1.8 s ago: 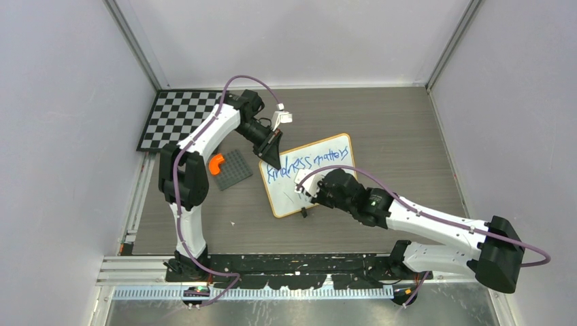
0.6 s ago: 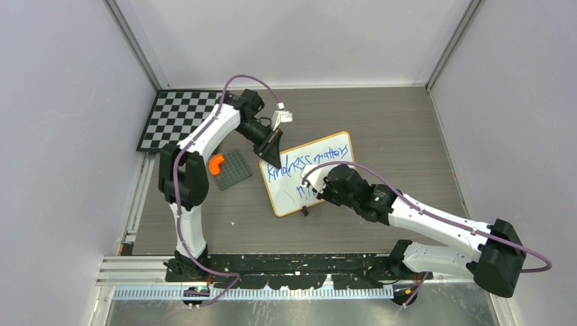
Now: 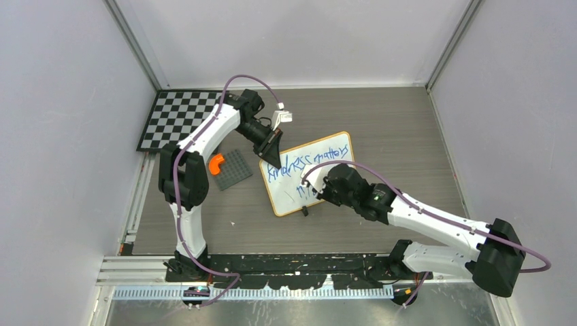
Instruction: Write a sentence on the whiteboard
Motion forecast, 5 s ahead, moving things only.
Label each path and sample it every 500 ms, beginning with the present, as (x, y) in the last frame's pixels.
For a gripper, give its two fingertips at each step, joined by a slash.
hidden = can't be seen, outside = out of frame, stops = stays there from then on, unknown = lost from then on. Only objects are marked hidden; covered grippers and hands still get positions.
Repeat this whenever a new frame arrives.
robot's right gripper: (325, 188)/(326, 186) (331, 190)/(332, 187) (331, 183)/(332, 181) (328, 181)/(330, 179) (331, 190)/(332, 188) (335, 180)/(337, 178) (336, 175)/(337, 173) (337, 191)/(338, 189) (338, 184)/(339, 182) (342, 180)/(344, 178) (343, 190)/(344, 188)

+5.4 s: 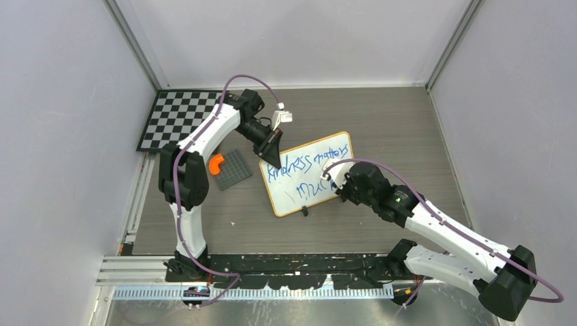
white marker pen: hidden hidden hidden hidden (328, 166) (319, 172) (319, 172) (319, 172) (322, 168) (329, 154) (321, 139)
blue marker cap: hidden hidden hidden (201, 181) (201, 181) (201, 181) hidden hidden hidden (207, 168) (222, 146)
robot's left gripper: (280, 166)/(281, 167) (280, 166)/(281, 167) (279, 166)/(281, 167) (267, 141)/(276, 149) (187, 141)/(198, 147) (186, 162)/(192, 171) (199, 180)/(199, 191) (204, 177)/(203, 187) (203, 184)/(203, 187) (214, 161)/(215, 163) (224, 137)/(226, 138)
robot's right gripper: (344, 187)/(346, 184) (347, 185)/(348, 183) (345, 184)/(347, 182) (334, 172)/(336, 170) (327, 163)/(329, 162) (320, 171)/(322, 169) (320, 170)/(321, 169) (320, 170)/(322, 169) (322, 169)/(323, 167) (329, 155)/(331, 153) (331, 131)/(333, 128)

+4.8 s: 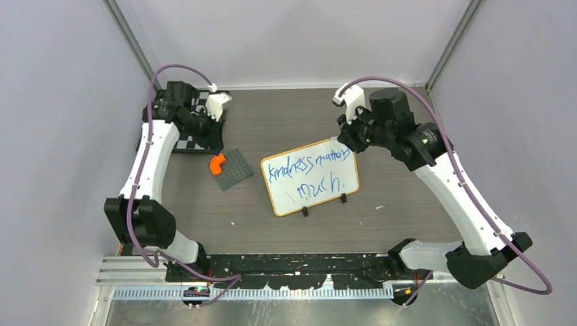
white marker pen: (340, 139) (291, 140) (260, 163) (256, 159) (255, 156) (255, 156) (255, 156) (254, 154) (257, 151) (259, 146) (258, 138)
blue marker cap: (216, 151) (231, 137) (237, 134) (239, 139) (241, 143) (242, 145) (244, 146) (248, 146) (251, 143) (252, 138) (249, 126)
robot's left gripper: (221, 145)/(223, 147) (227, 131)/(229, 130) (233, 132)/(233, 129) (235, 135)/(234, 132) (237, 141)/(237, 138) (239, 142)/(239, 139) (242, 143)/(242, 141) (246, 143)/(245, 141) (251, 141)/(251, 138) (251, 135)/(251, 133) (248, 122)/(248, 119)
robot's right gripper: (339, 138)/(341, 136) (292, 141)/(293, 138) (258, 167)/(259, 165) (257, 162)/(257, 161) (258, 161)/(258, 160) (257, 162)/(257, 161) (257, 161)/(256, 160) (255, 157)/(255, 155) (258, 153)/(258, 151) (259, 149)/(259, 147) (265, 155)/(262, 144)

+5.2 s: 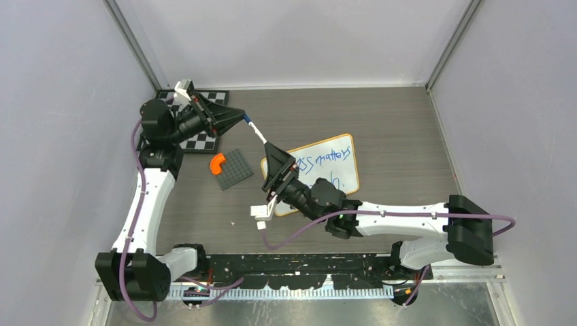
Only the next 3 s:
white marker pen: (258, 133) (237, 135) (222, 164) (234, 200) (231, 210) stops
blue marker cap: (247, 119) (226, 118) (221, 146) (241, 185) (241, 196) stops
robot's left gripper: (243, 114)/(243, 111) (222, 105)/(224, 103) (222, 149)/(225, 149) (245, 183)/(247, 184) (240, 194)/(246, 196) (223, 164)/(245, 172) (206, 167)/(228, 171)
robot's right gripper: (267, 156)/(264, 145) (282, 136)/(288, 118) (354, 116)/(382, 98) (367, 142)/(392, 133) (364, 162)/(385, 158) (362, 163)/(384, 162) (367, 172)/(390, 170)

